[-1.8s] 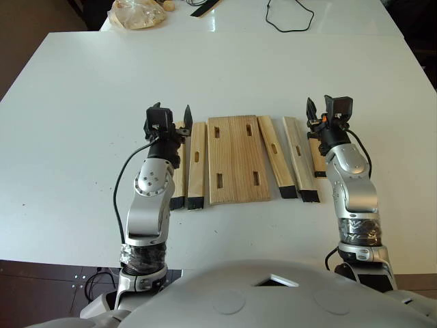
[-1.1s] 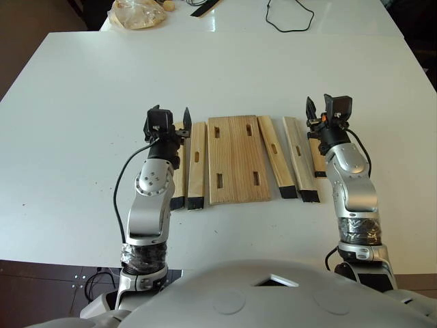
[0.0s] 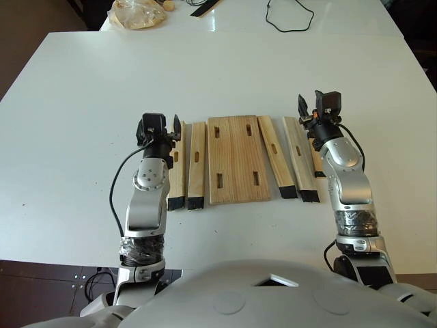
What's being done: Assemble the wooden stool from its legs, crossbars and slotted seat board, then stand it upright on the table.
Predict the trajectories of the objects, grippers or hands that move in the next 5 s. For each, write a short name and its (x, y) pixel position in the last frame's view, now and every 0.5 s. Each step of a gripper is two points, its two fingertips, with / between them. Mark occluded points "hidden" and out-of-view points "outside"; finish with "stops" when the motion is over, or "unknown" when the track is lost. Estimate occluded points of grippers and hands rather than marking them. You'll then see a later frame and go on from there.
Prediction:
wooden crossbar with one black tip: hidden hidden (161, 165) (159, 164) (154, 163) (150, 163) (205, 116) (260, 70) (260, 98) (260, 126) (261, 136)
left gripper: (145, 115)/(175, 114) (140, 133)/(172, 133) (136, 151)/(168, 153) (136, 161)/(164, 162) (138, 164)/(160, 166) (141, 168)/(156, 169) (188, 127)/(201, 135) (236, 85)/(247, 101) (241, 110)/(251, 127) (247, 134)/(255, 152) (247, 141)/(253, 159)
right gripper: (299, 94)/(315, 90) (306, 103)/(323, 100) (313, 112)/(330, 111) (316, 114)/(333, 113) (316, 112)/(333, 111) (316, 109)/(333, 109) (294, 100)/(301, 91) (272, 92)/(269, 72) (264, 119)/(259, 94) (256, 146)/(249, 115) (253, 152)/(248, 126)

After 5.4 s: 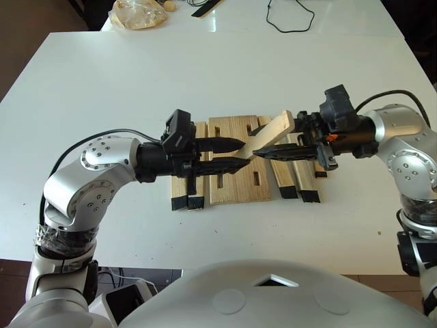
pale wooden leg with black tip: (300, 159) (300, 159) (302, 158) (305, 163) (306, 167) stops
wooden crossbar with one black tip: (263, 141) (293, 102) (309, 128) (314, 142) (315, 147) (315, 148) (315, 149) (315, 148) (315, 148) (317, 147) (319, 144)
left gripper: (246, 143)/(251, 161) (229, 122)/(236, 140) (226, 120)/(236, 137) (225, 123)/(235, 139) (225, 127)/(235, 142) (226, 129)/(236, 145) (227, 132)/(237, 148) (227, 133)/(237, 149) (227, 133)/(236, 149) stops
right gripper: (253, 152)/(249, 133) (284, 110)/(285, 94) (303, 135)/(303, 121) (309, 149)/(308, 135) (308, 158)/(308, 142) (305, 163)/(305, 146) (302, 168)/(302, 150) (295, 137)/(296, 114) (289, 104)/(293, 78) (290, 103)/(295, 79) (291, 132)/(292, 107)

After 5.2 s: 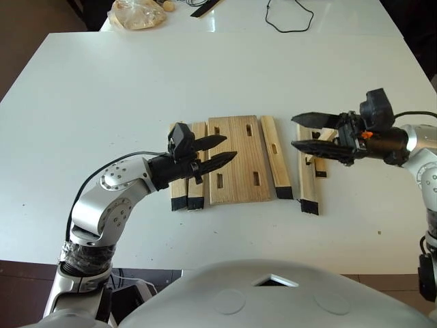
pale wooden leg with black tip: (307, 169) (308, 169) (307, 169) (308, 168) (310, 167) (311, 159) (292, 121) (252, 72) (230, 112) (232, 135) (212, 147)
wooden crossbar with one black tip: (320, 143) (321, 143) (320, 143) (317, 143) (315, 144) (320, 134) (316, 92) (319, 33) (315, 66) (308, 95) (275, 120)
left gripper: (227, 137)/(238, 152) (223, 145)/(234, 159) (218, 149)/(230, 162) (217, 149)/(229, 161) (217, 148)/(230, 160) (218, 147)/(230, 160) (217, 138)/(231, 151) (221, 106)/(240, 123) (234, 119)/(256, 142) (227, 135)/(252, 148) (206, 144)/(229, 160)
right gripper: (291, 143)/(291, 119) (307, 216)/(307, 188) (309, 200)/(325, 178) (309, 193)/(332, 178) (311, 191)/(335, 181) (314, 180)/(332, 172) (298, 154)/(316, 144) (280, 132)/(294, 111) (285, 169)/(289, 141) (291, 176)/(291, 149) (307, 145)/(306, 125)

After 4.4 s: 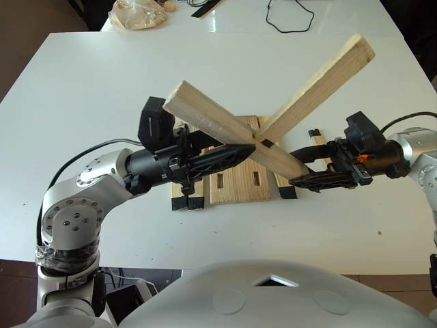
wooden leg with black tip: (179, 165) (179, 165) (179, 165) (179, 165) (179, 165) (179, 165) (179, 165) (179, 165) (176, 164) (166, 159) (167, 159)
pale wooden leg with black tip: (236, 133) (216, 144) (196, 156) (189, 158) (186, 157) (193, 152) (198, 151) stops
wooden crossbar with one black tip: (315, 90) (282, 115) (248, 140) (238, 149) (235, 153) (241, 151) (245, 154) stops
left gripper: (231, 133)/(256, 146) (210, 142)/(234, 157) (190, 151)/(211, 169) (184, 152)/(203, 172) (185, 151)/(200, 172) (193, 148)/(205, 167) (195, 147)/(206, 167) (180, 148)/(192, 173) (163, 167)/(180, 182) (145, 166)/(162, 181) (148, 170)/(164, 181)
right gripper: (288, 182)/(288, 154) (304, 151)/(303, 130) (320, 121)/(318, 105) (312, 125)/(312, 109) (299, 136)/(302, 118) (295, 138)/(298, 121) (294, 134)/(298, 118) (300, 133)/(304, 116) (308, 136)/(313, 120) (306, 138)/(311, 122) (304, 139)/(309, 123)

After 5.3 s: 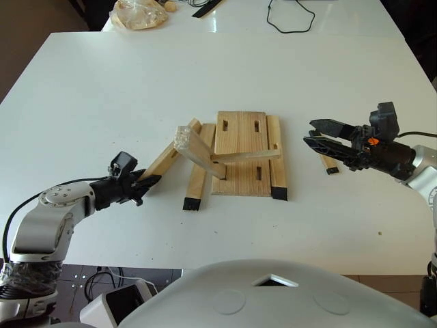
wooden leg with black tip: (166, 158) (163, 154) (163, 154) (163, 154) (163, 154) (160, 154) (160, 154) (159, 155) (161, 155) (151, 61) (237, 31)
left gripper: (147, 169)/(162, 176) (143, 131)/(158, 139) (140, 124)/(157, 136) (139, 134)/(155, 147) (137, 143)/(153, 158) (131, 148)/(146, 162) (127, 142)/(145, 156) (139, 157)/(157, 168) (145, 161)/(160, 169) (130, 90)/(152, 99) (195, 58)/(218, 103)
right gripper: (303, 139)/(309, 122) (305, 138)/(311, 122) (304, 139)/(310, 123) (302, 141)/(308, 125) (300, 143)/(306, 127) (298, 145)/(304, 128) (299, 147)/(305, 130) (297, 148)/(304, 131) (296, 148)/(303, 131) (324, 91)/(330, 77) (311, 74)/(302, 33)

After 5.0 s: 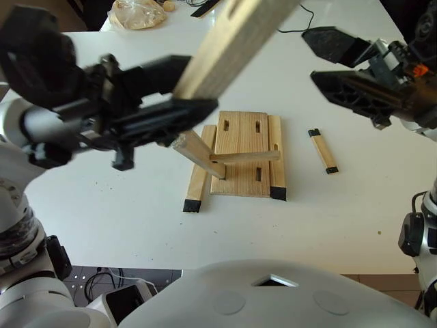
slotted wooden seat board: (242, 154) (242, 154) (242, 154) (242, 154) (242, 154) (242, 154) (242, 154) (243, 156) (246, 165) stops
wooden leg with black tip: (237, 31) (297, 58) (311, 68) (333, 46) (344, 49) (313, 132) (303, 149) (309, 155) (311, 162) (306, 166) (305, 165)
pale wooden leg with black tip: (197, 151) (197, 151) (197, 151) (197, 151) (197, 151) (197, 151) (197, 151) (200, 155) (206, 172) (206, 177) (206, 177)
wooden crossbar with one black tip: (245, 157) (245, 157) (245, 157) (245, 157) (245, 157) (245, 157) (245, 157) (248, 160) (255, 174) stops
left gripper: (195, 58)/(218, 103) (218, 102)/(234, 139) (221, 108)/(238, 145) (199, 51)/(217, 87) (179, 33)/(197, 67) (173, 145)/(186, 172) (185, 146)/(199, 175) (186, 145)/(200, 174) (190, 148)/(200, 178) (198, 143)/(208, 175) (197, 98)/(212, 128)
right gripper: (311, 74)/(302, 33) (290, 101)/(272, 44) (287, 96)/(276, 61) (326, 56)/(314, 29) (346, 48)/(336, 26) (299, 147)/(299, 124) (285, 165)/(285, 142) (292, 171)/(290, 147) (294, 179)/(292, 156) (289, 183)/(286, 160) (289, 182)/(285, 160)

